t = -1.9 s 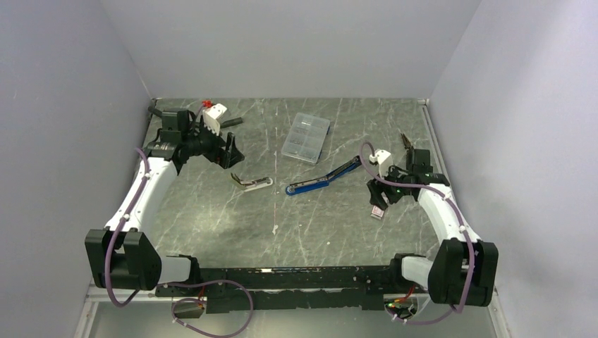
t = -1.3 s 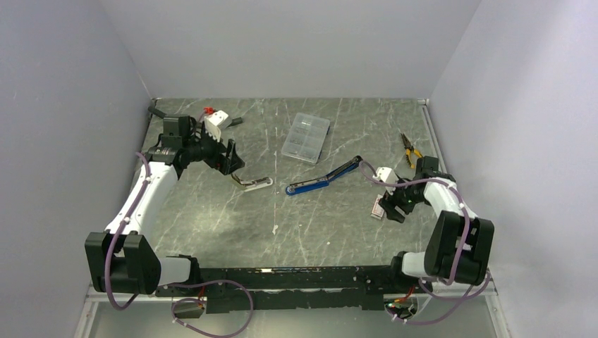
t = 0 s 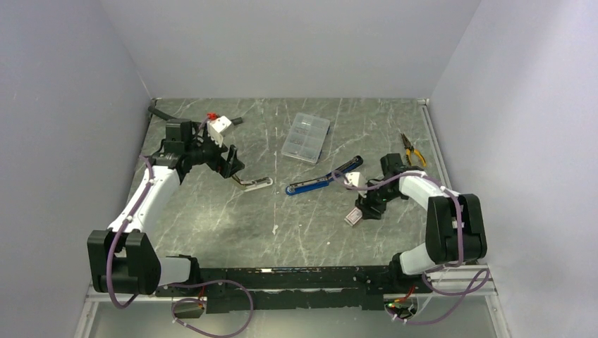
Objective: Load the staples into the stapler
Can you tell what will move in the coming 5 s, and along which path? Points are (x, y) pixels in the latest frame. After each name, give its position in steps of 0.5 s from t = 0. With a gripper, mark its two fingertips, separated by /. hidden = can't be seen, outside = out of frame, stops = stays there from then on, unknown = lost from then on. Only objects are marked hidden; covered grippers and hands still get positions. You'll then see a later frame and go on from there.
red and white staple box: (353, 217) (337, 227) (333, 231) (331, 233) (331, 233) (329, 232) (326, 223) (321, 212) (317, 202) stops
robot's left gripper: (229, 150)/(244, 165) (224, 147)/(240, 165) (222, 149)/(239, 166) (218, 149)/(236, 167) (217, 147)/(236, 164) (219, 144)/(237, 160) (224, 147)/(241, 162) (260, 170)/(269, 182) (294, 193)/(300, 196) (306, 199)/(310, 201) (309, 199)/(311, 200)
robot's right gripper: (363, 218)/(365, 206) (346, 228)/(349, 215) (347, 238)/(349, 226) (342, 233)/(342, 209) (336, 235)/(332, 214) (335, 239)/(331, 222) (333, 235)/(331, 225) (323, 220)/(324, 210) (320, 208)/(322, 197) stops

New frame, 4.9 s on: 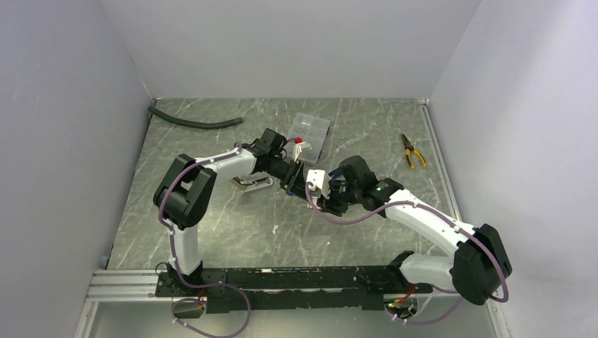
red and white staple box: (316, 202) (315, 204) (314, 205) (315, 209) (316, 213) (318, 215) (318, 217) stops
robot's left gripper: (309, 199)/(311, 200) (310, 202)/(310, 202) (309, 203)/(309, 203) (310, 209)/(310, 209) (311, 212)/(311, 212) stops
robot's right gripper: (321, 209)/(323, 198) (321, 210)/(323, 200) (321, 212)/(323, 202) (324, 217)/(325, 207) (326, 219)/(326, 209) (328, 222)/(328, 211) (334, 227)/(334, 214) (330, 231)/(332, 210) (324, 226)/(325, 212) (326, 224)/(326, 214) (330, 224)/(330, 215)

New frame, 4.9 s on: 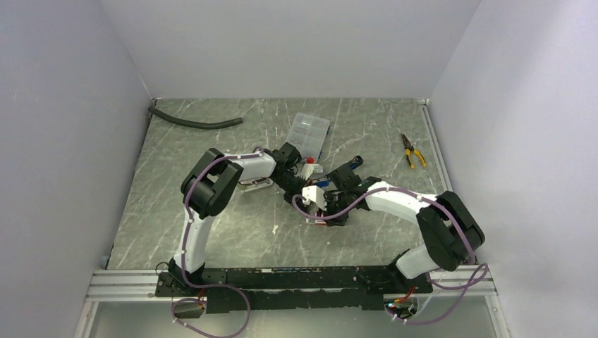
red and white staple box: (320, 219) (321, 220) (322, 220) (325, 220) (327, 220) (332, 221) (336, 221) stops
robot's right gripper: (329, 224)/(329, 215) (337, 227)/(337, 215) (338, 231)/(339, 211) (329, 227)/(330, 208) (332, 225)/(332, 216) (336, 225)/(335, 216) (342, 228)/(342, 214) (342, 226)/(344, 206) (354, 208)/(364, 189) (362, 202)/(375, 185) (363, 203)/(375, 186)

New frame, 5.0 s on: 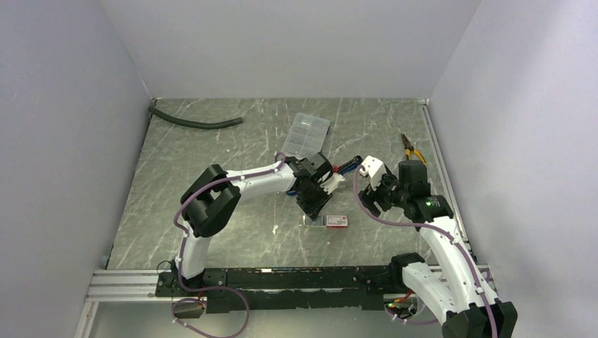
silver staple strip: (315, 221) (315, 221) (315, 221) (315, 221) (315, 221) (317, 218) (322, 212) (325, 210) (326, 213) stops
robot's left gripper: (313, 218)/(315, 220) (313, 219)/(315, 221) (314, 219)/(315, 221) (315, 221)/(316, 221) (315, 221)/(315, 221) (320, 216)/(320, 216) (320, 206)/(320, 206) (326, 208)/(326, 208) (328, 213)/(328, 213) stops
robot's right gripper: (363, 203)/(376, 186) (364, 205)/(377, 189) (364, 206)/(377, 189) (364, 206)/(377, 189) (365, 206)/(377, 189) (357, 197)/(368, 179) (347, 203)/(350, 182) (334, 213)/(332, 194) (332, 210)/(331, 197) (333, 215)/(331, 203) (333, 217)/(331, 206)

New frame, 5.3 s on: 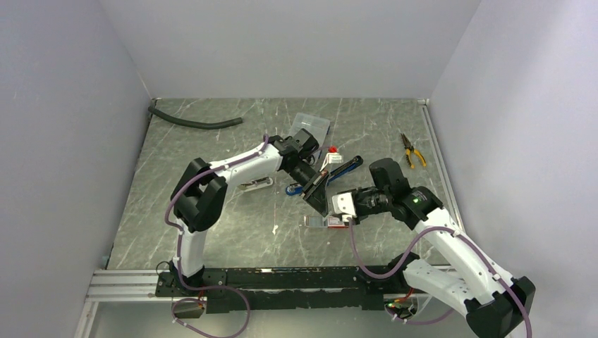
silver staple strip: (326, 217) (326, 217) (325, 217) (325, 217) (325, 217) (325, 217) (325, 217) (325, 220) (325, 213) (325, 196) (325, 183)
robot's left gripper: (328, 216)/(328, 216) (328, 216)/(328, 216) (329, 216)/(329, 216) (328, 216)/(328, 216) (328, 217)/(328, 217) (328, 217)/(328, 217) (328, 218)/(328, 218) (326, 214)/(327, 217) (308, 175)/(311, 188) (313, 163)/(315, 179) (317, 166)/(322, 176)
robot's right gripper: (332, 215)/(330, 204) (333, 218)/(330, 208) (332, 218)/(329, 209) (332, 218)/(329, 210) (331, 217)/(329, 211) (331, 216)/(329, 213) (332, 217)/(331, 215) (331, 219)/(331, 217) (331, 221)/(331, 219) (327, 191)/(327, 189) (329, 182)/(329, 181)

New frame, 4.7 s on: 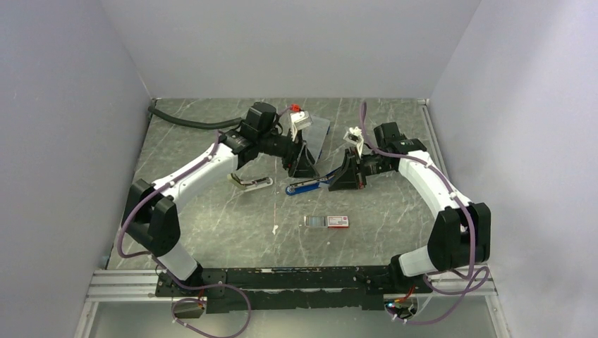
silver staple strip: (324, 187) (326, 180) (327, 180) (328, 179) (329, 179) (328, 179) (328, 179) (326, 181) (325, 182) (306, 183) (294, 186)
robot's left gripper: (315, 163)/(319, 176) (321, 167)/(325, 176) (323, 170)/(326, 176) (324, 173)/(326, 177) (325, 175)/(326, 178) (325, 176)/(326, 178) (325, 177)/(326, 178) (326, 177)/(326, 178) (323, 179)/(324, 180) (304, 179)/(305, 179) (293, 183)/(294, 184)
robot's right gripper: (328, 188)/(328, 187) (329, 181)/(329, 180) (330, 175)/(330, 175) (330, 175)/(330, 174) (329, 177)/(329, 176) (330, 178)/(329, 178) (330, 179)/(329, 179) (330, 178)/(330, 177) (339, 175)/(339, 172) (353, 163)/(364, 150) (356, 152)/(379, 142)

